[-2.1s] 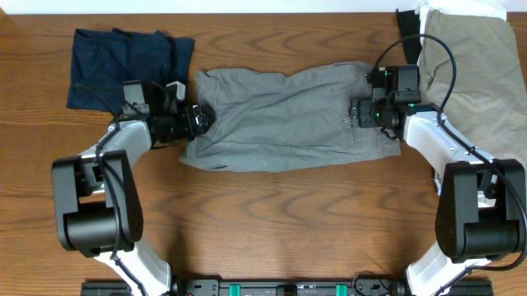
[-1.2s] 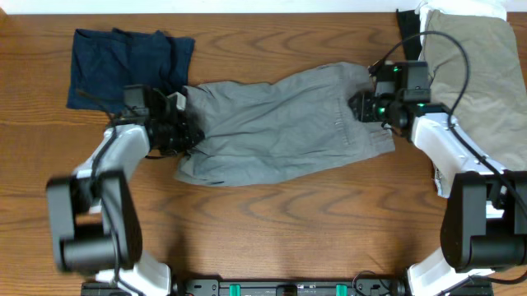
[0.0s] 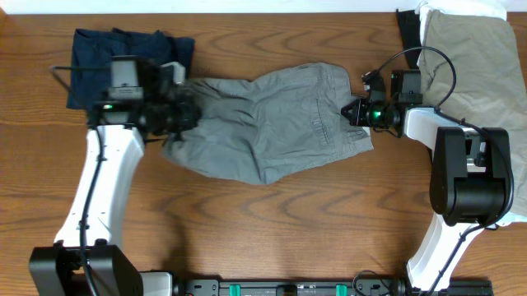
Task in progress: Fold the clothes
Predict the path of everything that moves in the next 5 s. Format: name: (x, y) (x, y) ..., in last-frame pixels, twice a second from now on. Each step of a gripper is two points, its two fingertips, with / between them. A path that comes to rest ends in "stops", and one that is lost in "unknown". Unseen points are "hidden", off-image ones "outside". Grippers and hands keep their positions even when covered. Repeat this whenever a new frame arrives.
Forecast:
grey shorts: (270, 126) (306, 118) (308, 119) (310, 120) (310, 120) (311, 120) (314, 121) (315, 121) (315, 121) (315, 122) (322, 114)
robot's left gripper: (206, 110)/(207, 110) (298, 90)/(299, 90) (333, 93)/(343, 97) (294, 78)/(327, 86) (215, 82)/(251, 79) (212, 85)/(248, 83) (209, 85)/(245, 82) (205, 84)/(242, 81) stops
robot's right gripper: (343, 112)/(343, 112) (343, 112)/(343, 112) (343, 112)/(343, 112) (344, 111)/(344, 111) (351, 101)/(368, 98) (346, 131)/(346, 131) (361, 136)/(370, 135) (330, 112)/(356, 99) (306, 122)/(316, 111) (317, 79)/(317, 79) (350, 68)/(350, 68)

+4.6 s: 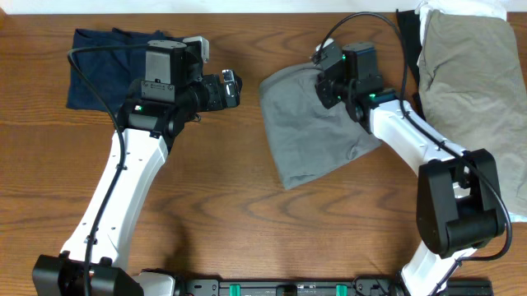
grey shorts: (315, 122) (323, 113) (329, 106) (329, 106) (329, 106) (329, 106) (315, 108) (291, 109) stops
robot's left gripper: (204, 84)/(242, 82) (204, 87)/(241, 85) (202, 93)/(240, 92) (237, 110)/(271, 113) (277, 127)/(308, 136) (249, 110)/(279, 129) (222, 96)/(252, 113) (210, 90)/(243, 107) (285, 98)/(313, 123) (309, 123)/(333, 151) (321, 133)/(334, 150)
robot's right gripper: (321, 75)/(321, 75) (355, 72)/(355, 72) (357, 92)/(385, 93) (376, 100)/(405, 105) (378, 95)/(407, 101) (384, 95)/(415, 102) (384, 96)/(415, 103) (384, 93)/(416, 100) (391, 92)/(425, 101) (410, 95)/(446, 108) (410, 95)/(446, 108)

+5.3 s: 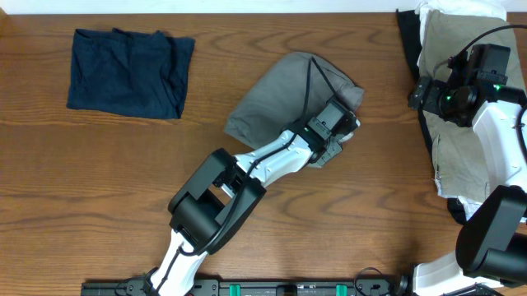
grey shorts: (296, 109) (265, 76) (201, 46) (132, 39) (124, 49) (115, 59) (115, 66) (118, 68) (118, 68) (121, 66) (127, 66)
folded navy garment: (129, 73) (129, 73) (129, 73) (130, 73) (131, 74) (132, 74) (133, 74) (133, 74) (133, 74) (136, 74) (141, 75)
robot's left gripper: (327, 139)/(328, 140) (293, 103)/(295, 104) (181, 37)/(183, 37) outside (57, 18)/(59, 18) (119, 41)/(120, 42) (176, 69)/(184, 72) (177, 51)/(202, 57) (103, 23)/(141, 17) (128, 57)/(161, 50) (138, 51)/(173, 45)
robot's right gripper: (410, 95)/(446, 108) (409, 95)/(444, 108) (406, 92)/(440, 105) (400, 89)/(434, 100) (393, 87)/(427, 98) (394, 85)/(427, 95) (394, 84)/(428, 94) (394, 84)/(428, 94) (391, 89)/(427, 97) (391, 90)/(427, 96) (384, 76)/(422, 77)

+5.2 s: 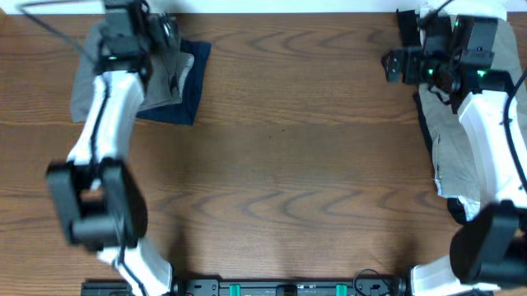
robot's left gripper: (118, 22)/(159, 15) (97, 8)/outside (97, 8)/outside (97, 8)/outside (97, 8)/outside (97, 8)/outside (97, 8)/outside (101, 20)/(146, 12) (81, 85)/(136, 75) (62, 113)/(124, 101) (122, 145)/(170, 142)
robot's right gripper: (381, 53)/(420, 49) (386, 29)/(439, 8) (386, 41)/(439, 21) (399, 97)/(458, 80) (379, 159)/(428, 149) (374, 170)/(420, 160) stops

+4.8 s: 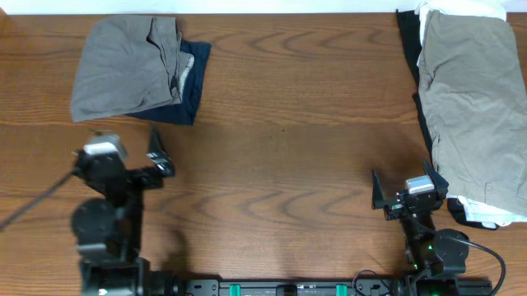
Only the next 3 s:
robot's left gripper: (107, 133)/(159, 127) (133, 157)/(178, 155) (136, 163)/(180, 160) (140, 168)/(183, 165) stops

